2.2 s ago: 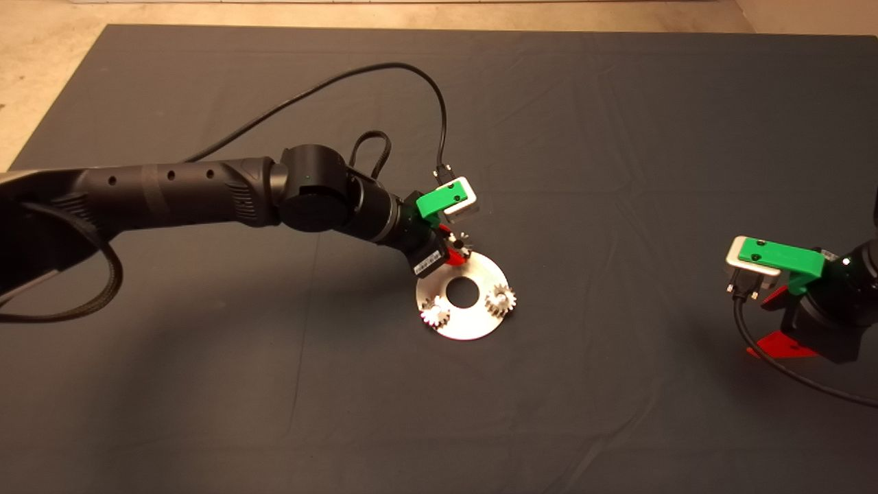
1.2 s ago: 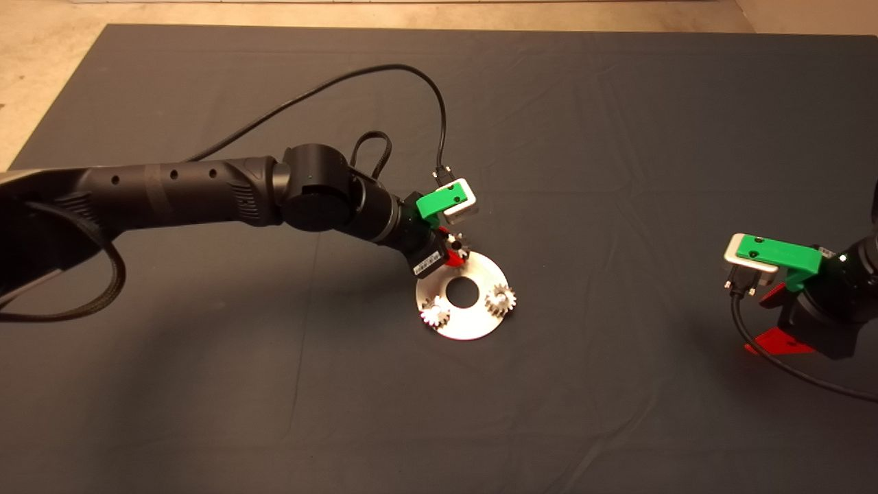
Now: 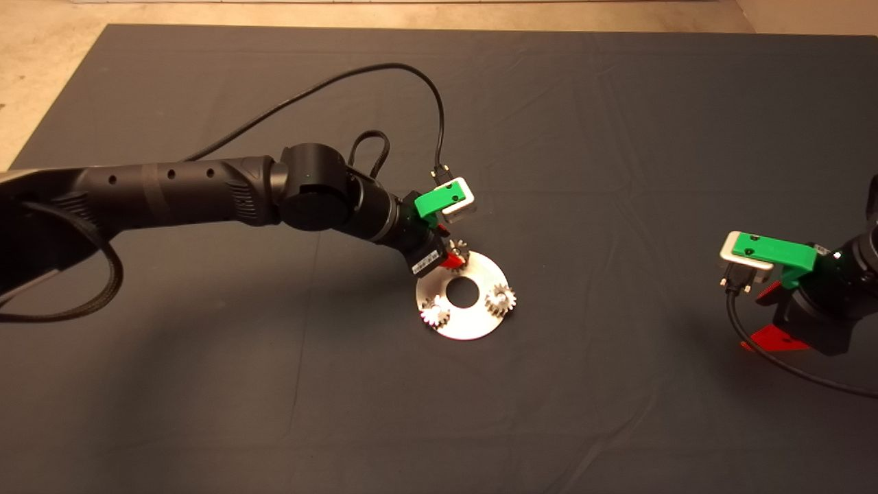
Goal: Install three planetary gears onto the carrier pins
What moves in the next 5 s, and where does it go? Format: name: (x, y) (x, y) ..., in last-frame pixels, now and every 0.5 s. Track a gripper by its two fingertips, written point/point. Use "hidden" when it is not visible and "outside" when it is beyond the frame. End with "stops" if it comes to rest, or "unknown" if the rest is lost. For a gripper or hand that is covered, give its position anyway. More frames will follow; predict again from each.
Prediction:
robot's left gripper: (445, 239)/(455, 259) (430, 240)/(442, 264) (354, 265)/(365, 291) (294, 331)/(312, 363) (247, 381)/(273, 414) (256, 415)/(284, 447) (276, 452)/(305, 484) (289, 460)/(320, 488) (295, 445)/(326, 471) (299, 434)/(331, 458) (302, 447)/(334, 471)
robot's right gripper: (749, 344)/(762, 307) (739, 335)/(752, 299) (723, 345)/(734, 307) (693, 439)/(703, 391) outside/(649, 489) outside outside/(629, 460) (659, 484)/(679, 442) (649, 461)/(674, 427) (640, 460)/(666, 430) (636, 459)/(661, 428)

